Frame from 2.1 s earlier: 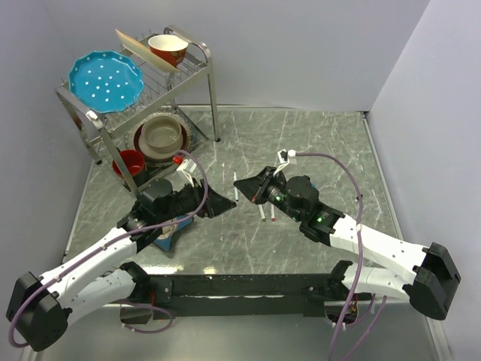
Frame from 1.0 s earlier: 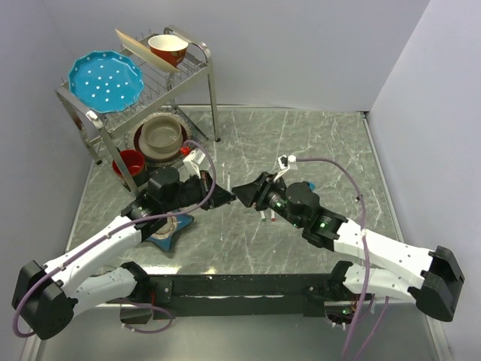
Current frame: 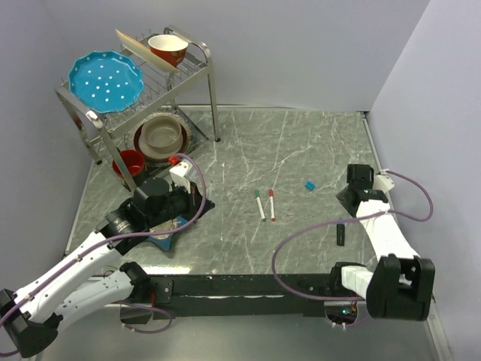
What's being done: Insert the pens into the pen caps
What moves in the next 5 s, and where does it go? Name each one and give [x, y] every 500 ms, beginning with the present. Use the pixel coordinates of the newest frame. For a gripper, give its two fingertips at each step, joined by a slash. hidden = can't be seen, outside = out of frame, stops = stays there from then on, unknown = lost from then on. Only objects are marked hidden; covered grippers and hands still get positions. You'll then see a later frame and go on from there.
white pen with black tip: [210, 193] [209, 193] [208, 193] [207, 193] [206, 192] [201, 190] [185, 182] [172, 179] stops
robot's left gripper: [213, 203]/[213, 204] [211, 203]/[212, 203] [211, 203]/[212, 204] [210, 202]/[211, 203] [209, 201]/[209, 202] [206, 199]/[207, 200] [192, 188]/[192, 189] [178, 183]/[179, 183] stops
robot's right gripper: [345, 200]/[354, 210] [363, 197]/[371, 207] [357, 196]/[364, 204] [357, 194]/[363, 201] [358, 197]/[360, 198] [339, 183]/[341, 184] [272, 181]/[274, 180] [249, 233]/[249, 230] [254, 244]/[253, 241] [254, 243]/[254, 232] [240, 210]/[251, 208]

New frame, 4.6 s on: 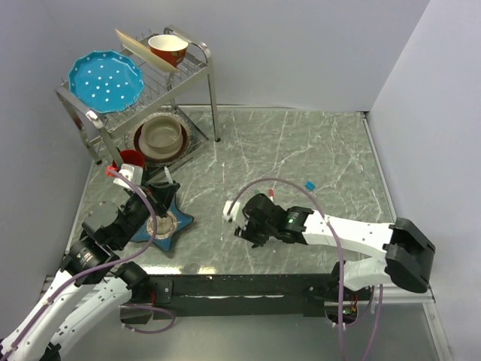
white pen with black tip: [171, 179] [171, 180] [172, 180] [172, 180] [173, 180] [173, 180] [173, 180] [191, 184] [209, 192] [222, 199] [225, 201]
small black pen cap: [257, 244] [257, 244] [257, 244] [257, 244] [257, 244] [257, 244] [258, 246] hidden [247, 187] [240, 184] [229, 180]
robot's left gripper: [177, 182]/[178, 182] [178, 183]/[178, 183] [179, 184]/[180, 184] [180, 184]/[180, 184] [180, 184]/[180, 184] [180, 184]/[180, 184] [179, 184]/[180, 184] [194, 187]/[194, 188] [215, 199]/[215, 200] [228, 209]/[229, 209] [231, 211]/[231, 211]
robot's right gripper: [249, 237]/[252, 226] [246, 211]/[258, 214] [254, 230]/[262, 238] [255, 235]/[262, 244] [253, 238]/[259, 246] [256, 240]/[261, 247] [259, 243]/[262, 247] [262, 238]/[264, 239] [251, 197]/[254, 198] [239, 180]/[240, 179] [227, 179]/[229, 178]

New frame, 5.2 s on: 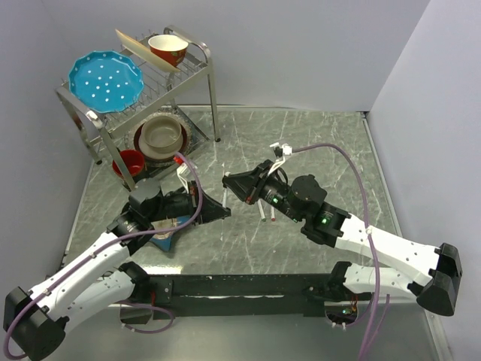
white pen with black tip: [225, 202] [224, 203] [223, 204] [222, 205] [222, 205] [222, 205] [224, 208] [231, 207] [238, 207] [241, 203] [234, 187]
small black pen cap: [225, 180] [226, 179] [226, 179] [226, 179] [223, 183] [223, 186] [225, 191] [235, 191] [242, 193] [247, 191] [237, 174]
robot's left gripper: [230, 212]/[230, 212] [228, 213]/[229, 213] [228, 214]/[228, 215] [228, 214]/[228, 215] [228, 215]/[228, 215] [227, 214]/[227, 215] [227, 216]/[228, 216] [234, 214]/[234, 215] [240, 215]/[240, 215] [240, 213]/[241, 214] [233, 186]/[233, 186]
robot's right gripper: [225, 177]/[226, 176] [224, 176]/[226, 175] [226, 174]/[227, 174] [225, 176]/[227, 175] [222, 180]/[224, 179] [221, 183]/[222, 182] [224, 190]/[225, 189] [233, 192]/[235, 191] [241, 194]/[242, 193] [243, 193]/[245, 193] [249, 199]/[257, 199]

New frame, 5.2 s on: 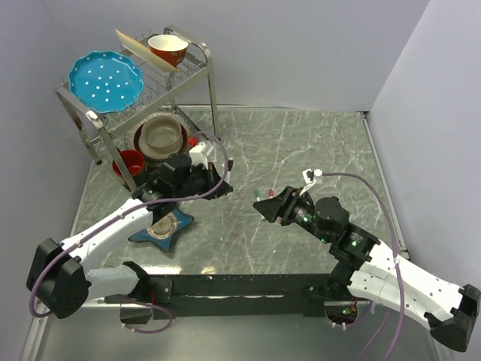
white pen with black tip: [228, 178] [235, 206] hidden [237, 215] stops
small black pen cap: [230, 164] [236, 193] hidden hidden [232, 204] stops
black highlighter with blue tip: hidden hidden hidden hidden [340, 232] [340, 232] [337, 234] [331, 236] stops
robot's left gripper: [231, 189]/[232, 189] [237, 214]/[237, 214] [234, 221]/[243, 218] [224, 193]/[247, 194] [201, 190]/[223, 197] [198, 193]/[221, 200] stops
robot's right gripper: [255, 202]/[264, 202] [269, 202]/[281, 204] [279, 201]/[292, 206] [313, 192]/[326, 202] [347, 205]/[357, 217] [341, 212]/[351, 223] [330, 215]/[341, 226] [320, 220]/[332, 229] [310, 190]/[324, 192] [316, 215]/[329, 208] [318, 232]/[327, 223]

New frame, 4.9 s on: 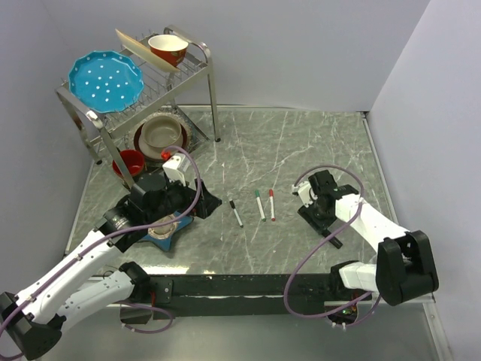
black highlighter with blue tip: [330, 237] [330, 237] [311, 217] [292, 196] [277, 184] [269, 185] [261, 185] [253, 186] [241, 189] [229, 192] [219, 194]
robot's left gripper: [199, 194]/[221, 201] [199, 193]/[221, 200] [199, 193]/[220, 200] [199, 192]/[220, 199] [228, 193]/[245, 202] [248, 185]/[264, 195] [262, 194]/[262, 195] [249, 195]/[250, 196] [223, 198]/[224, 199] [218, 205]/[219, 206] [218, 205]/[218, 206]
robot's right gripper: [318, 231]/[327, 222] [321, 236]/[329, 228] [322, 235]/[326, 231] [299, 189]/[304, 185] [268, 175]/[274, 175] [266, 175]/[271, 177] [264, 177]/[268, 179] [267, 163]/[277, 163] [302, 169]/[314, 166] [310, 189]/[320, 184] [308, 188]/[316, 183]

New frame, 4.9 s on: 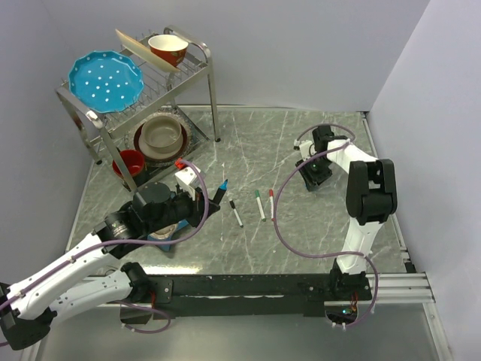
black highlighter with blue tip: [219, 194] [219, 193] [219, 193] [221, 194] [225, 195] [238, 197] [241, 194] [239, 194] [237, 195] [237, 197] [234, 186]
blue highlighter cap: hidden [308, 187] [305, 189] hidden hidden hidden hidden hidden hidden [240, 186] [237, 174]
robot's left gripper: [218, 205]/[218, 206] [217, 205]/[218, 205] [217, 204]/[218, 205] [215, 203]/[216, 204] [224, 206]/[225, 207] [237, 208]/[238, 208] [242, 205]/[243, 205] [239, 205]/[239, 205] [238, 204]/[239, 205] [237, 206]/[238, 206] [237, 197]/[238, 197]
robot's right gripper: [308, 189]/[317, 184] [306, 188]/[313, 183] [304, 188]/[309, 185] [289, 193]/[294, 190] [277, 185]/[283, 184] [256, 177]/[261, 177] [246, 172]/[251, 173] [243, 172]/[248, 173] [239, 172]/[245, 173] [237, 181]/[242, 182] [236, 186]/[245, 187]

